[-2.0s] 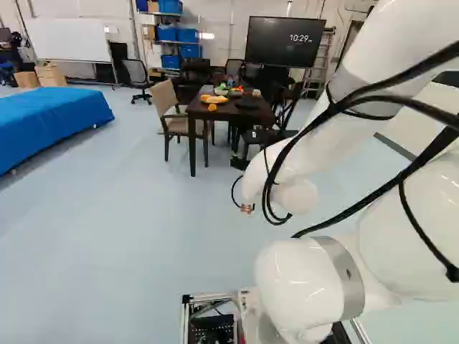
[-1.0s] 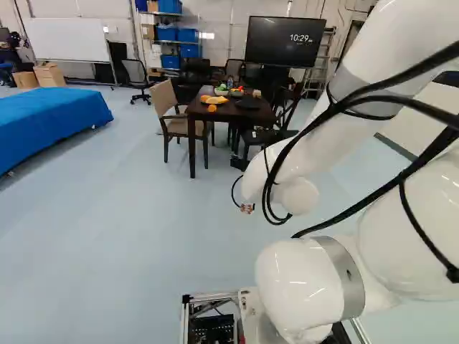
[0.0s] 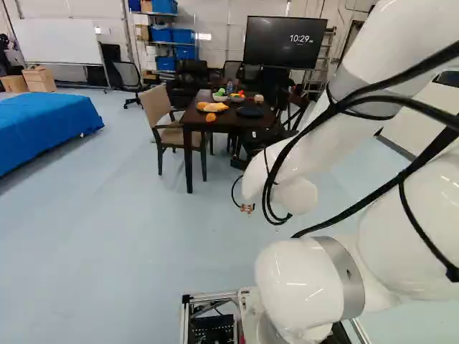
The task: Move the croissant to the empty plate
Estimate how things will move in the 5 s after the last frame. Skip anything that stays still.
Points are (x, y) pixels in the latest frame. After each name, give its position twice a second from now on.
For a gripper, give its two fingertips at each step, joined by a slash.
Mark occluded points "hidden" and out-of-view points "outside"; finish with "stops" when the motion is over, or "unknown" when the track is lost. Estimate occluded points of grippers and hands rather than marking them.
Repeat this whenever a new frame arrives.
golden croissant: (211, 118) (210, 124) (209, 130) (209, 138) (209, 147) (209, 156) (209, 163) stops
robot's right gripper: (237, 158)/(268, 157) (237, 158)/(268, 157) (237, 158)/(268, 157) (237, 158)/(268, 157) (237, 158)/(268, 157) (237, 158)/(268, 157) (237, 158)/(268, 157) (237, 156)/(268, 156) (232, 150)/(262, 150) (225, 148)/(254, 149) (217, 147)/(246, 149)

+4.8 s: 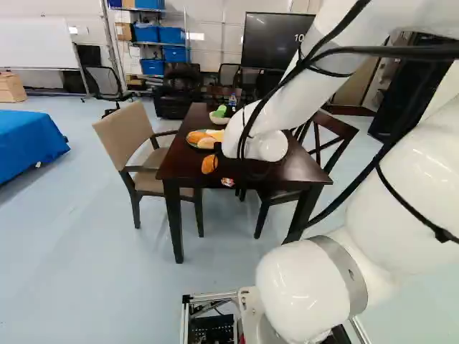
robot's right gripper: (221, 148)/(250, 149) (212, 147)/(241, 149) (203, 148)/(233, 151) (197, 150)/(227, 152) (197, 149)/(228, 148) (197, 151)/(226, 148) (201, 158)/(229, 152) (199, 157)/(229, 156) (200, 158)/(231, 161) (196, 155)/(225, 161) (195, 159)/(223, 164)

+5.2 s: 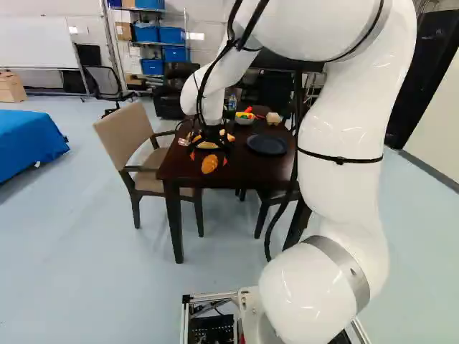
golden croissant: (209, 164) (209, 164) (209, 164) (207, 163) (207, 162) (212, 157) (223, 149) (234, 141) (245, 138) (255, 134) (262, 134)
robot's right gripper: (196, 160)/(225, 165) (197, 161)/(224, 165) (200, 162)/(221, 166) (203, 162)/(216, 165) (203, 162)/(215, 165) (208, 156)/(220, 159) (220, 148)/(232, 152) (231, 139)/(243, 143) (242, 132)/(253, 136) (252, 132)/(264, 135) (259, 133)/(270, 136)

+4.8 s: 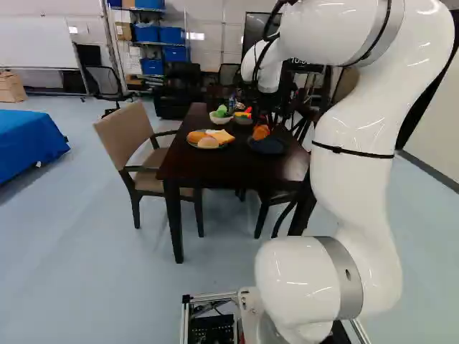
golden croissant: (260, 133) (264, 136) (267, 140) (269, 144) stops
robot's right gripper: (257, 132)/(269, 135) (260, 135)/(271, 139) (266, 139)/(276, 143) (266, 141)/(276, 145) (261, 135)/(283, 143) (262, 128)/(284, 137) (264, 123)/(287, 132) (265, 120)/(289, 128) (265, 120)/(288, 129) (262, 121)/(286, 130) (258, 122)/(282, 132)

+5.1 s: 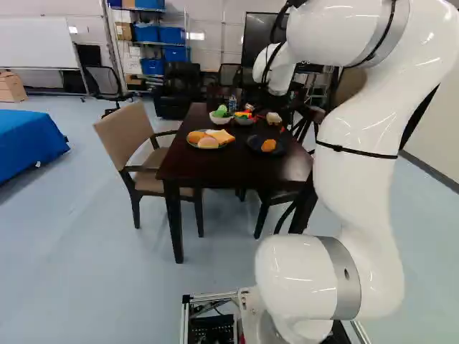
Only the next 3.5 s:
robot's right gripper: (257, 123)/(281, 132) (251, 126)/(275, 135) (244, 132)/(270, 140) (240, 139)/(267, 145) (237, 146)/(266, 150) (237, 152)/(266, 154) (237, 156)/(267, 156) (237, 158)/(268, 157)

